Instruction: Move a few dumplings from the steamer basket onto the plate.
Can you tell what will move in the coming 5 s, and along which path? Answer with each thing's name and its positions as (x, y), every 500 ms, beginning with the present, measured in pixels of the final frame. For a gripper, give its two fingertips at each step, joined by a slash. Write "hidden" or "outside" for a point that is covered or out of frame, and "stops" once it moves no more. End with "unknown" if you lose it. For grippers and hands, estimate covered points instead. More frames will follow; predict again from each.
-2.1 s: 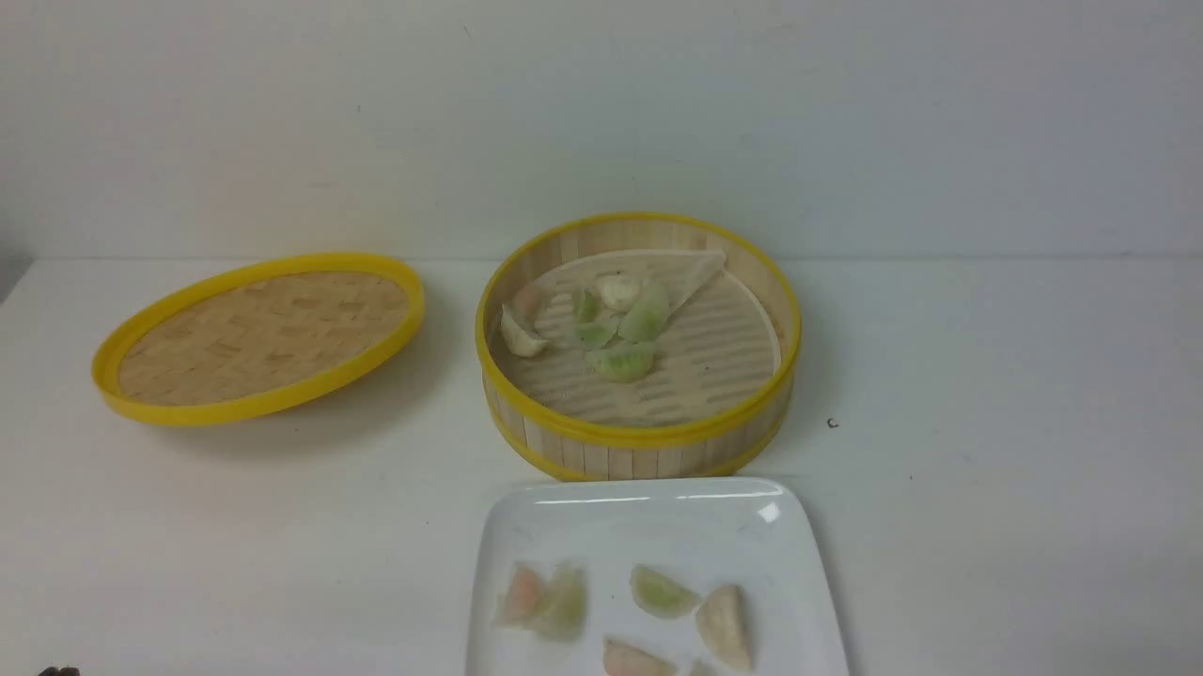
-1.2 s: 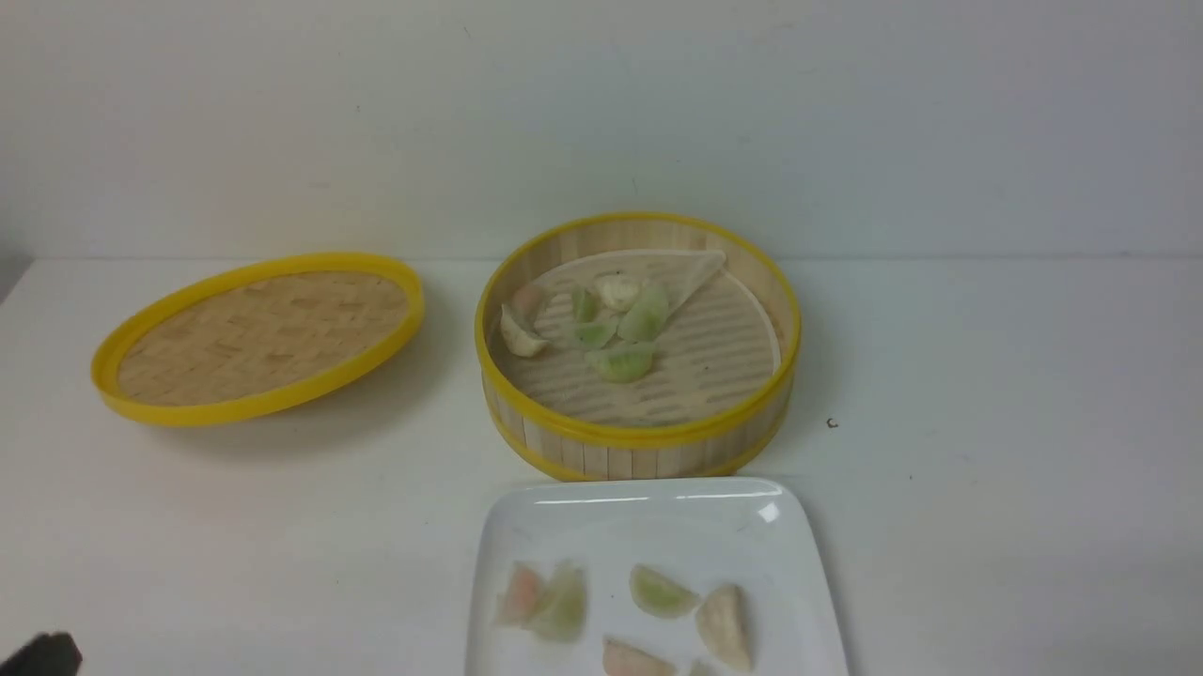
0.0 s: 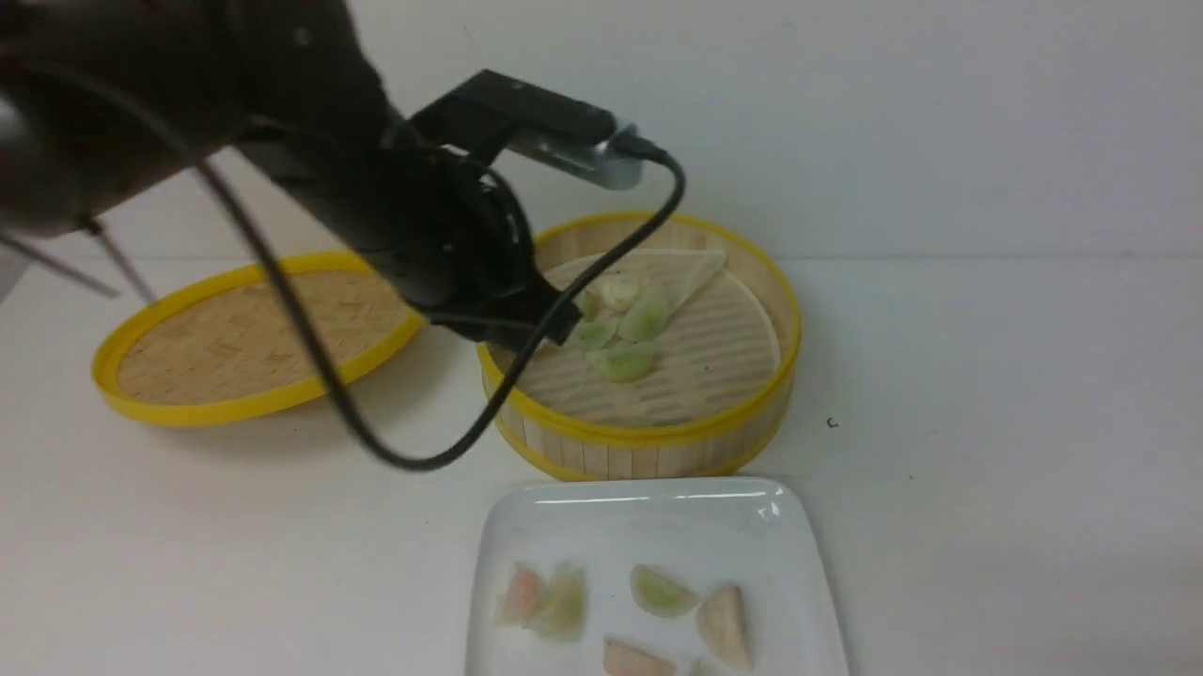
green dumpling: (626, 361) (626, 361) hidden (573, 310) (589, 442) (607, 572) stops
green dumpling: (598, 332) (598, 332) hidden (596, 329) hidden hidden (596, 327) hidden (620, 315) (621, 384) (621, 498)
robot's left gripper: (524, 342)/(524, 342) (619, 338)/(621, 340) (621, 347)/(648, 378) (607, 312)/(626, 326) (584, 536)/(604, 555) (609, 433)/(671, 474) (593, 290)/(597, 294) (580, 318)/(622, 356) (594, 357)/(609, 366) (611, 230)/(631, 237) (609, 520)/(630, 534)

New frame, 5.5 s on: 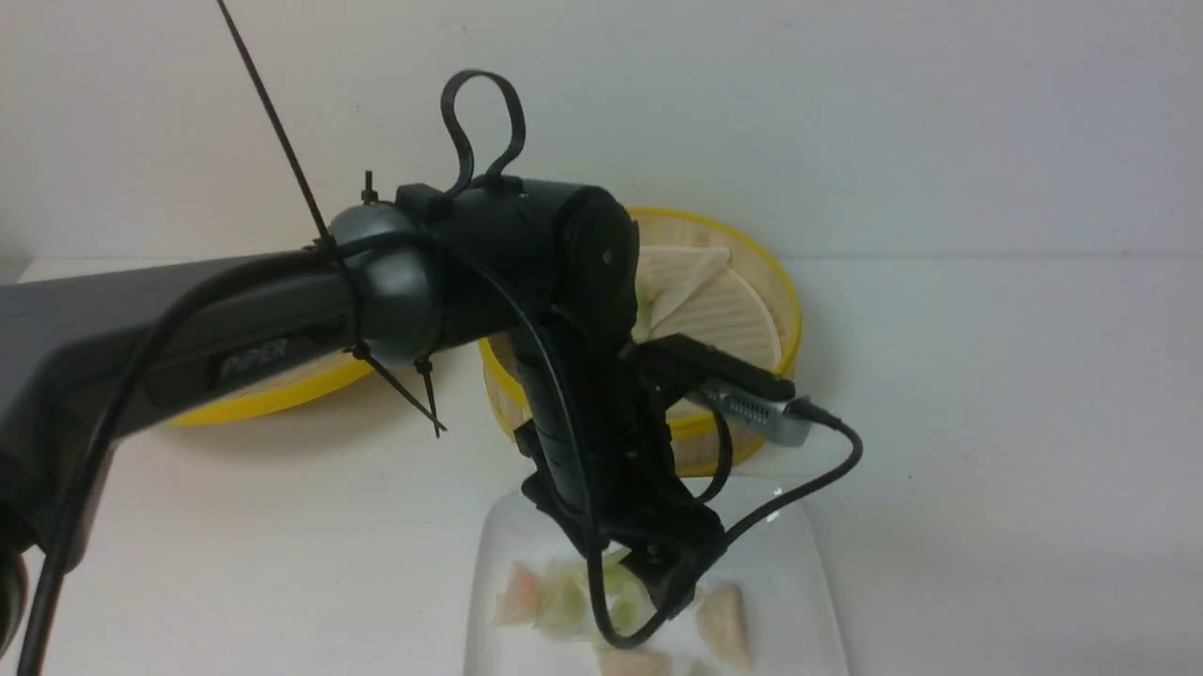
white dumpling: hidden hidden (520, 330) (516, 333) (538, 321) (600, 401) (668, 610) (671, 631) stops
robot's left gripper: (604, 554)/(669, 602) (492, 250)/(524, 262) (525, 300)/(566, 334) (527, 321)/(549, 346) (562, 302)/(562, 302) (622, 282)/(622, 282) (693, 552)/(699, 558) (704, 402)/(713, 410) (572, 326)/(572, 326) (416, 369)/(416, 369) (125, 553)/(125, 553)

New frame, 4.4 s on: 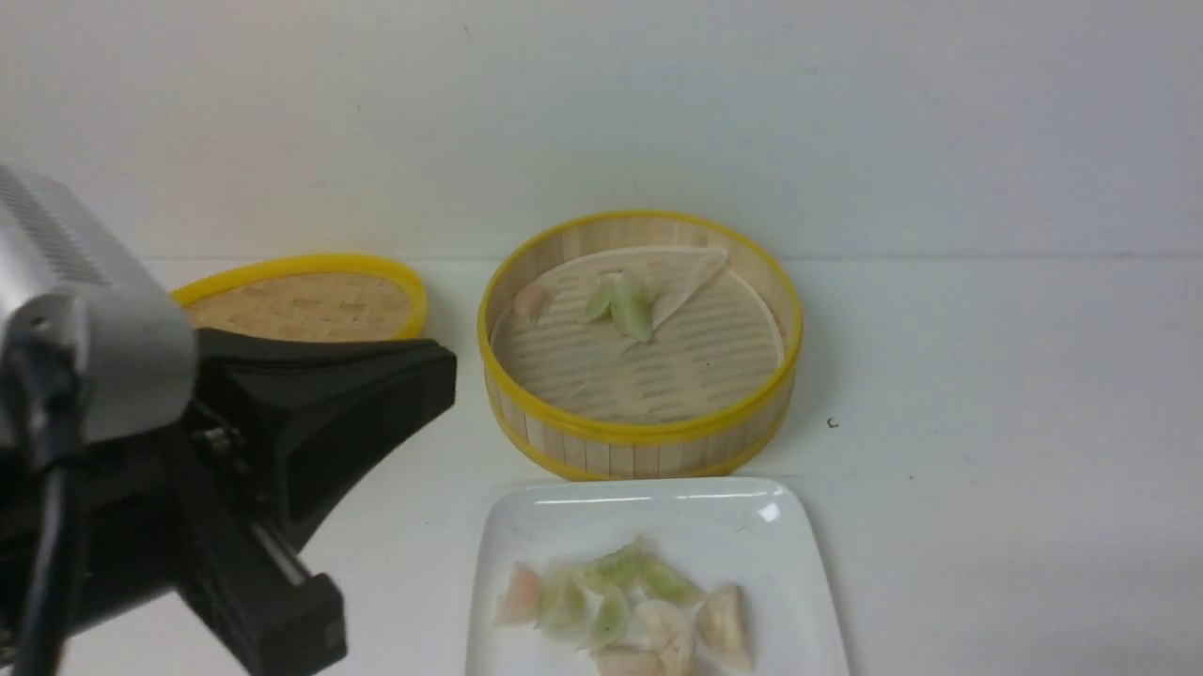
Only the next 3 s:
robot's left gripper: (447, 376)/(447, 376) (187, 485)/(187, 485) outside stops

